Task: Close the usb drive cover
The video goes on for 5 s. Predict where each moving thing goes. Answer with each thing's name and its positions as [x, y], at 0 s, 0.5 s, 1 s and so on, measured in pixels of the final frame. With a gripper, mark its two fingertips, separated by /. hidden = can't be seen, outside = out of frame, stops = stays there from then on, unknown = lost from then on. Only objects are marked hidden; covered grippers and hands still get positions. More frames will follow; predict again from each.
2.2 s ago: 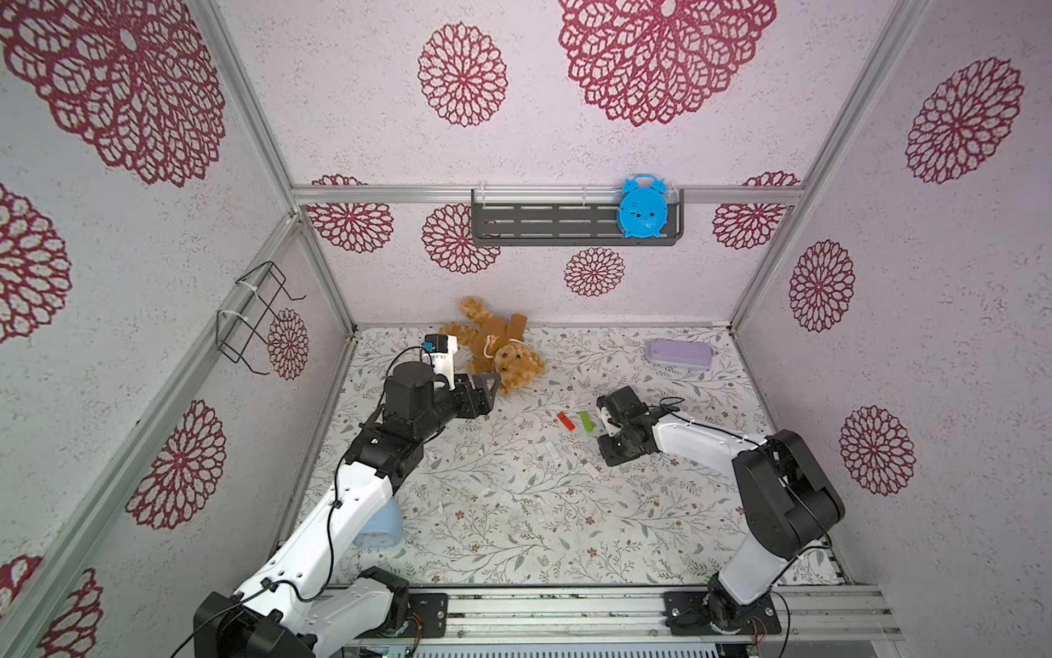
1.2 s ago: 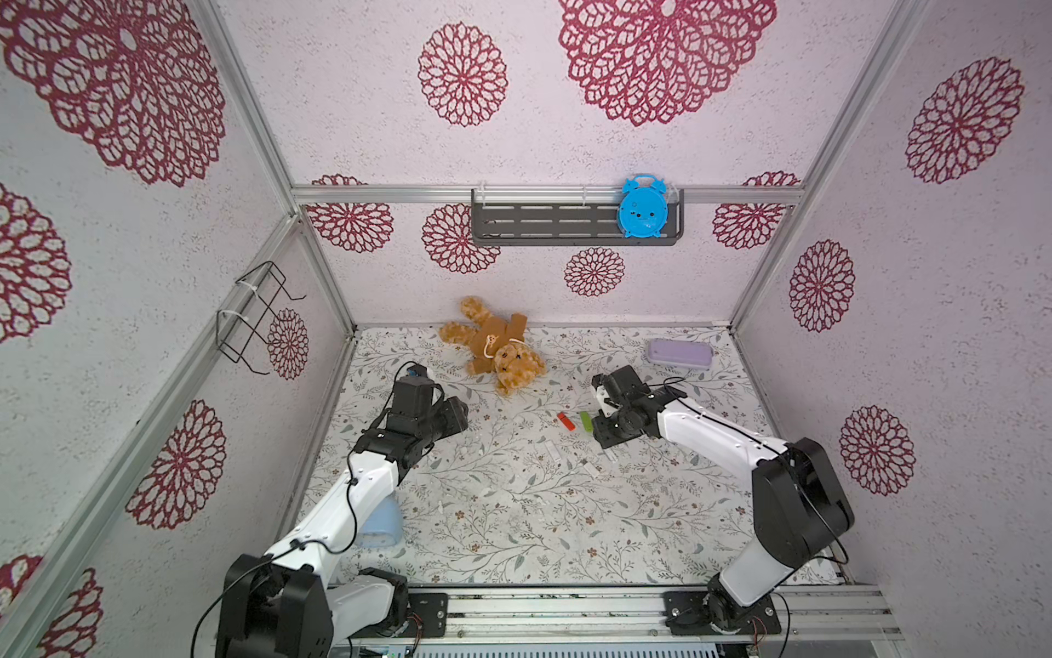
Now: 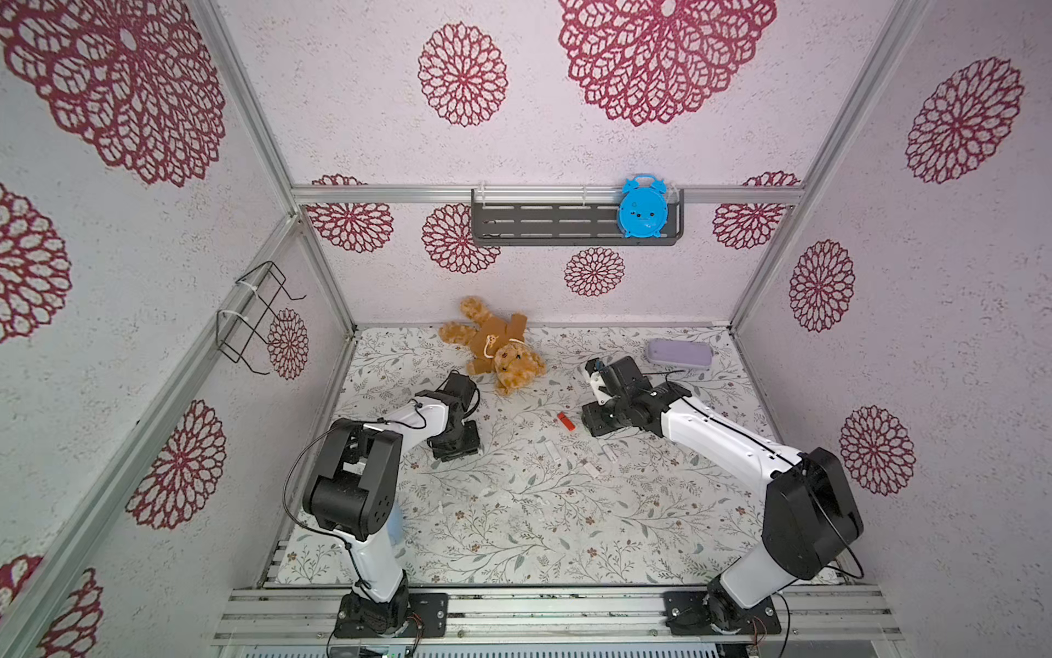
robot's left gripper: [455, 456]/[471, 452] [459, 454]/[468, 452] [497, 468]/[504, 468] [521, 481]/[530, 483] [521, 464]/[536, 466] [469, 441]/[486, 436] [441, 438]/[459, 428] [438, 437]/[456, 427] [441, 439]/[459, 429] [445, 442]/[463, 432] [469, 441]/[484, 431]
robot's right gripper: [584, 421]/[603, 414] [584, 421]/[603, 414] [585, 425]/[605, 418] [596, 432]/[617, 425] [592, 434]/[613, 426] [548, 475]/[559, 458] [532, 492]/[537, 473] [530, 492]/[533, 475] [528, 489]/[531, 476] [528, 488]/[529, 479] [532, 468]/[534, 460]

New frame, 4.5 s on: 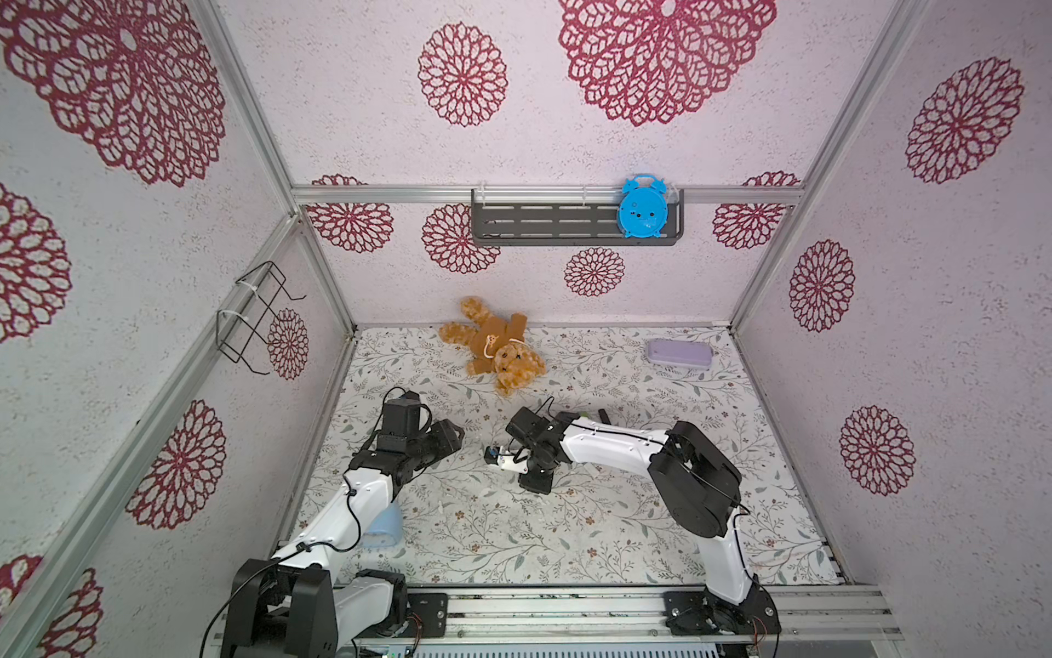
robot's left gripper: [445, 442]/[463, 432] [469, 441]/[484, 431] [514, 427]/[524, 422] [526, 434]/[534, 430] [530, 432]/[533, 431] [530, 428]/[532, 427] [524, 420]/[526, 419] [518, 414]/[521, 413] stops
robot's right gripper: [528, 488]/[529, 479] [532, 468]/[534, 460] [535, 443]/[539, 435] [534, 439]/[538, 431] [533, 436]/[537, 428] [554, 433]/[565, 419] [612, 441]/[626, 436] [603, 448]/[617, 443] [611, 450]/[626, 444] [676, 441]/[695, 443] [672, 438]/[692, 439]

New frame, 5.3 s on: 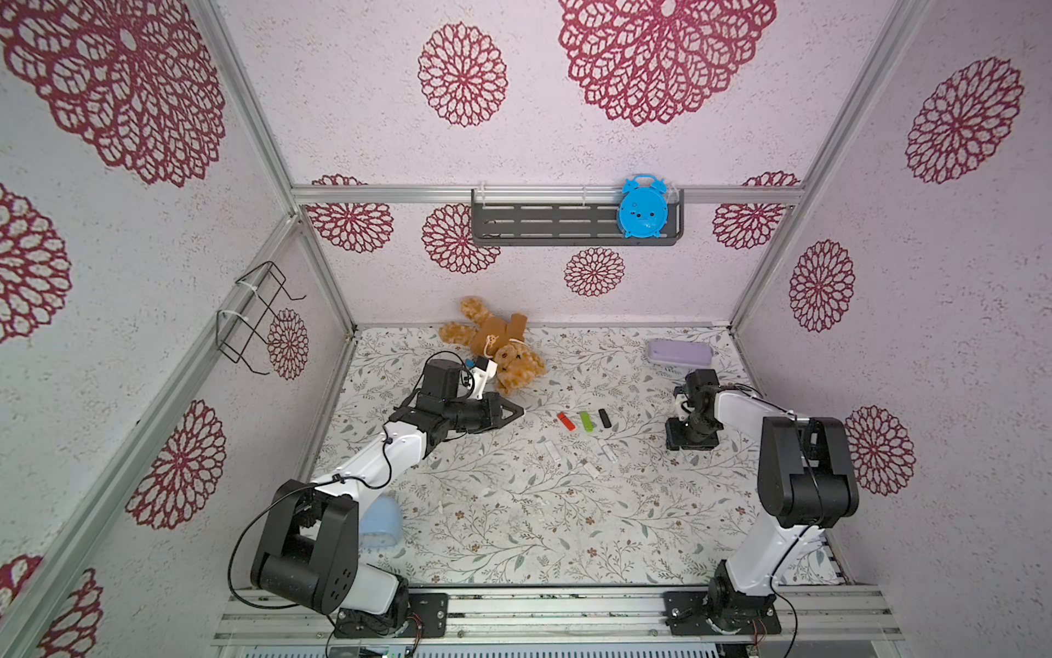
robot's left gripper: [519, 412]/[522, 411] [519, 413]/[522, 412] [519, 413]/[522, 412] [519, 414]/[522, 413] [520, 413]/[522, 412] [528, 408]/[530, 407] [538, 415]/[541, 414] [540, 418]/[542, 417] stops
robot's right gripper: [669, 447]/[689, 447] [670, 454]/[686, 454] [673, 456]/[687, 456] [676, 455]/[686, 456] [668, 454]/[675, 454] [592, 438]/[598, 433] [558, 439]/[563, 433] [554, 436]/[559, 430] stops

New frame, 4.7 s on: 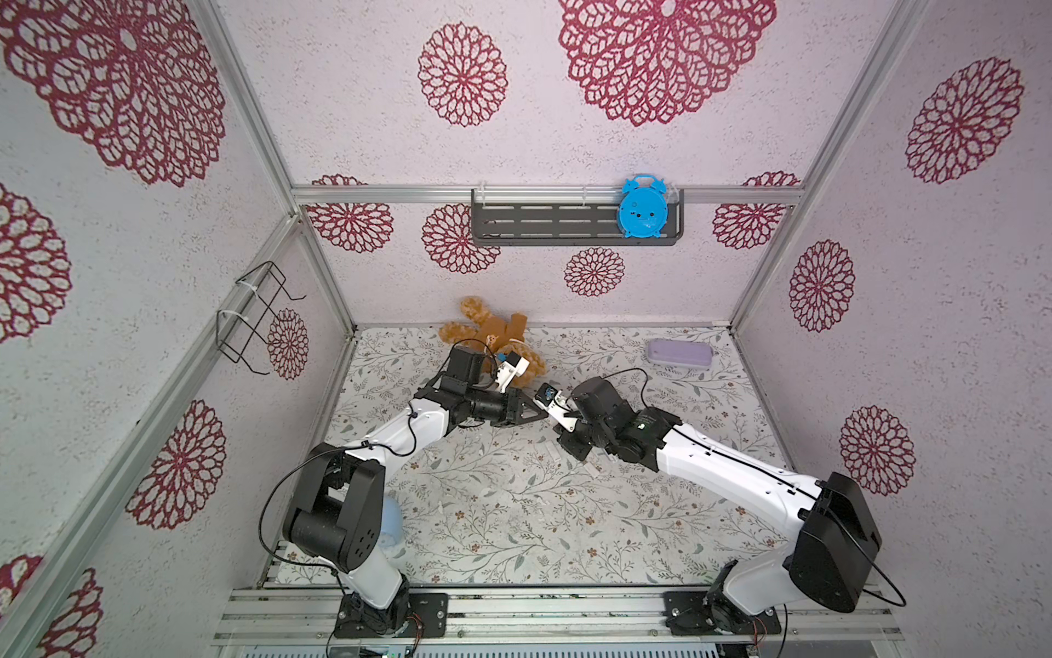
robot's left gripper: [547, 416]/[548, 416] [547, 418]/[549, 417] [547, 415]/[549, 414] [547, 415]/[549, 415] [548, 417]/[550, 417] [548, 423]/[550, 422] [549, 425]/[551, 425] [551, 432]/[553, 432] stops

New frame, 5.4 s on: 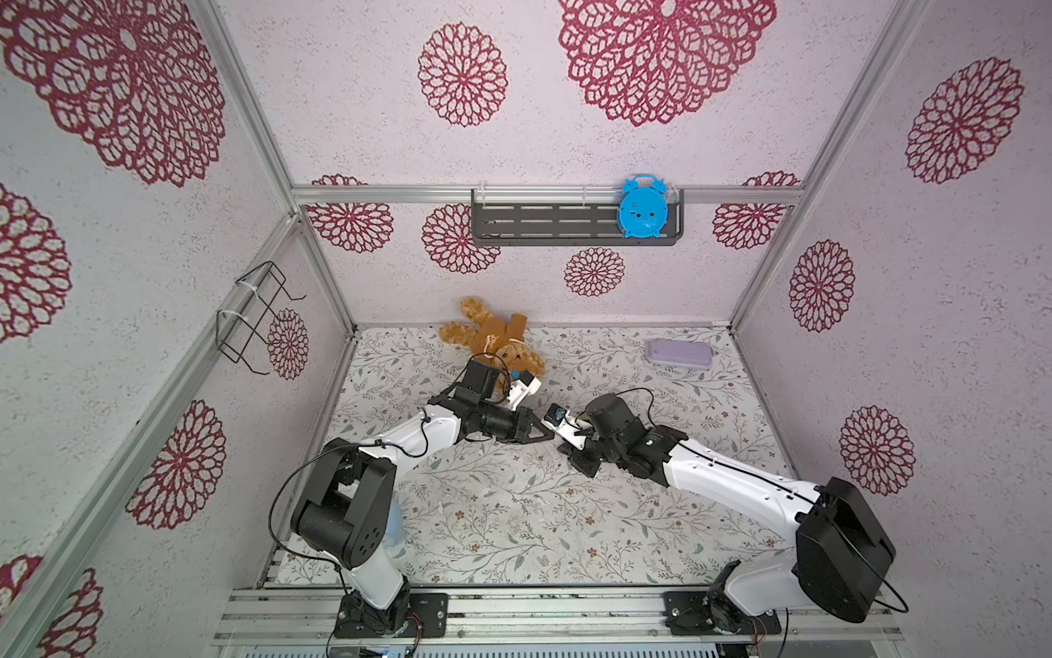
robot's left gripper: [553, 438]/[555, 438] [550, 444]/[552, 444] [546, 453]/[548, 453] [538, 478]/[541, 478] [537, 477]/[540, 477] [542, 484]/[544, 483] [542, 487]/[545, 487] [543, 487]/[545, 486] [545, 485]/[547, 484] [547, 474]/[549, 474] [547, 460]/[549, 460]
robot's right gripper: [558, 448]/[561, 442] [554, 455]/[557, 449] [552, 463]/[555, 457] [544, 488]/[547, 483] [541, 487]/[545, 480] [533, 490]/[539, 478] [543, 494]/[551, 479] [551, 501]/[558, 488] [551, 493]/[554, 487] [548, 483]/[552, 477] [547, 467]/[551, 461]

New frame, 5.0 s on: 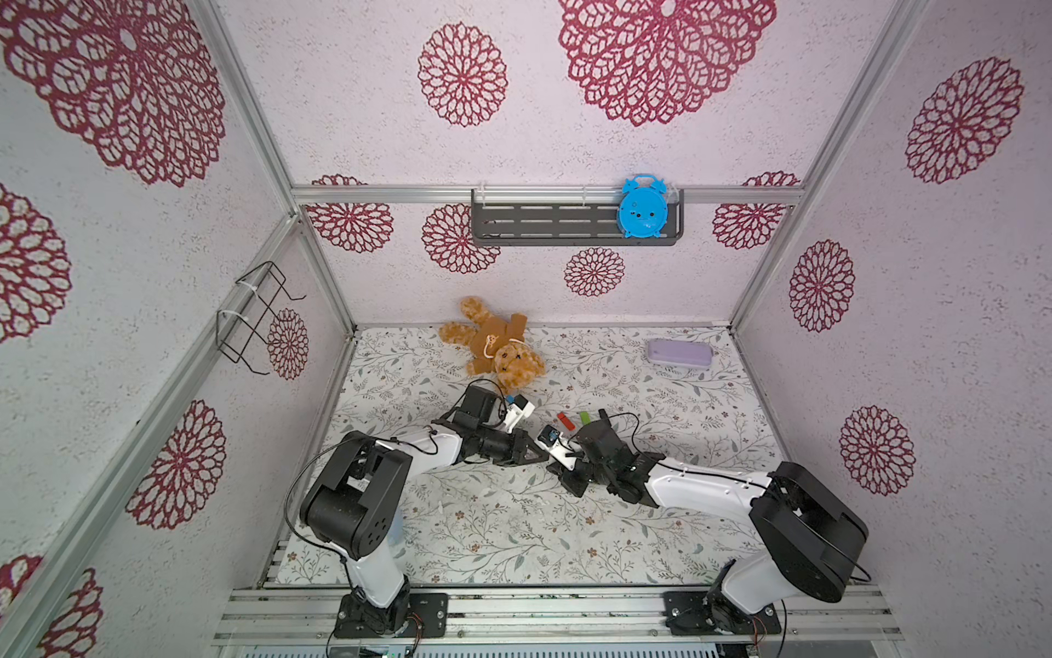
robot's left gripper: [547, 460]/[549, 460] [549, 430]/[556, 429] [523, 406]/[543, 406] [481, 396]/[518, 398] [467, 398]/[505, 398] [454, 403]/[494, 400] [434, 412]/[470, 398] [436, 417]/[471, 403] [436, 417]/[471, 403] [436, 419]/[471, 405] [418, 427]/[454, 410]
robot's right gripper: [547, 467]/[551, 461] [553, 442]/[557, 435] [605, 433]/[611, 430] [628, 451]/[634, 450] [624, 445]/[634, 443] [595, 409]/[609, 404] [525, 413]/[536, 403] [515, 415]/[527, 405] [513, 424]/[525, 413] [514, 424]/[520, 417] [521, 446]/[525, 441]

